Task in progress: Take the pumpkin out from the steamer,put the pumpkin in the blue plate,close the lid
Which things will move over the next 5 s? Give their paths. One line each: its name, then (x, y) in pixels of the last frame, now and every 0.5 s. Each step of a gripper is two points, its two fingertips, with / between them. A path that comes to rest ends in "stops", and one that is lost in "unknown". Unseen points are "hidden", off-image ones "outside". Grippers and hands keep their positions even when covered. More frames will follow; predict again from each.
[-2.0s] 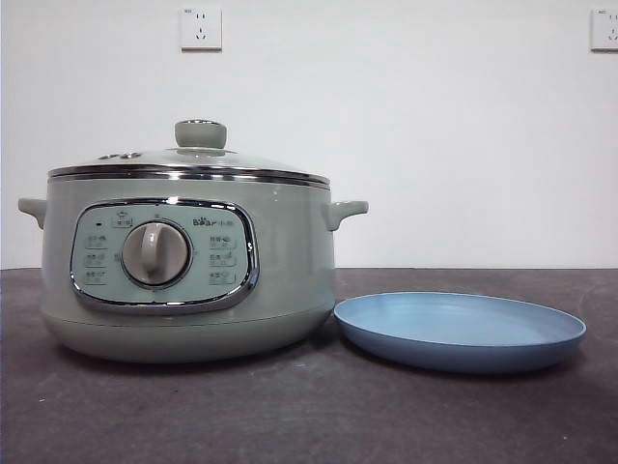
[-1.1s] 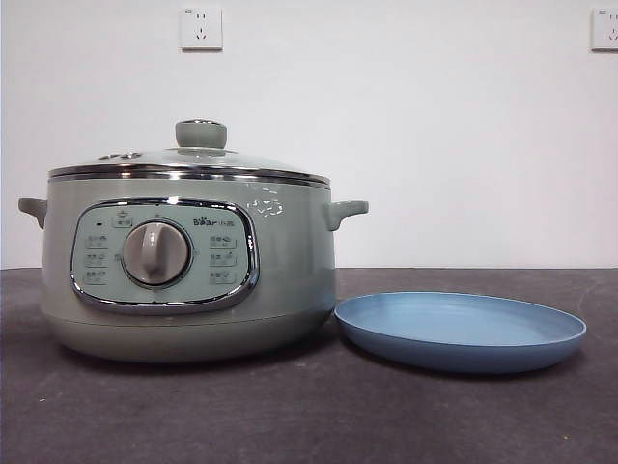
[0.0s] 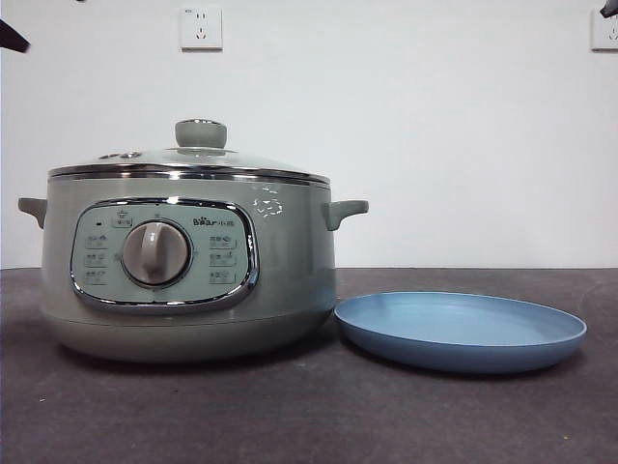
glass steamer lid: (189, 161) (189, 161) (189, 161) (189, 161) (189, 161) (180, 126) (102, 35) (19, 0) hidden hidden hidden
left gripper: (27, 48)/(81, 0) (121, 73)/(177, 40) (160, 128)/(222, 116) (176, 149)/(238, 149) (185, 146)/(229, 148) (177, 102)/(221, 105) (130, 19)/(168, 18) outside outside outside outside
right gripper: (579, 0)/(602, 14) (579, 0)/(604, 16) (579, 0)/(605, 18) (579, 0)/(604, 17) (579, 0)/(606, 18) (572, 0)/(599, 22) (437, 3)/(487, 49) (269, 37)/(347, 96) (165, 132)/(254, 153) (155, 222)/(232, 232) (303, 92)/(374, 98)

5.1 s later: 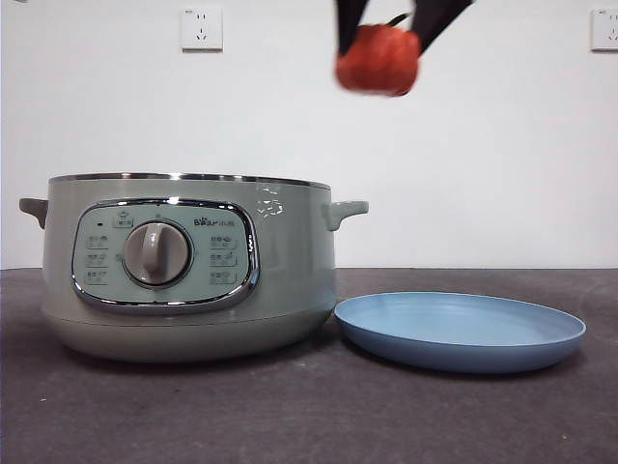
glass steamer lid: hidden hidden hidden hidden hidden (142, 53) (180, 133) (196, 150) (191, 160) (198, 161) (196, 161)
orange pumpkin: (379, 59) (486, 123) (478, 248) (485, 304) (489, 304) stops
left gripper: outside outside outside outside outside (136, 23)/(184, 26) (175, 109)/(221, 113) (191, 129)/(237, 132) (188, 143)/(233, 146) (193, 145)/(240, 148) (183, 117)/(229, 115)
right gripper: (343, 53)/(413, 58) (444, 123)/(528, 110) (437, 249)/(517, 239) (443, 282)/(521, 271) (441, 216)/(527, 211) (496, 10)/(591, 26) outside outside outside outside outside

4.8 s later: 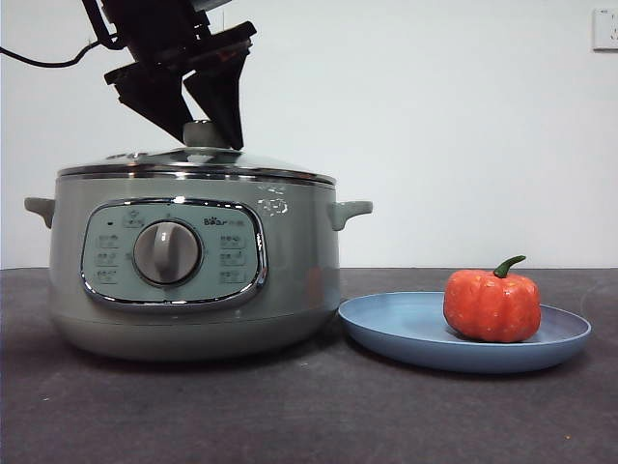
left gripper: (189, 146)/(239, 149) (171, 67)/(212, 57) (95, 23)/(138, 8) (22, 23)/(70, 0) (16, 40)/(62, 0) outside outside outside outside outside outside

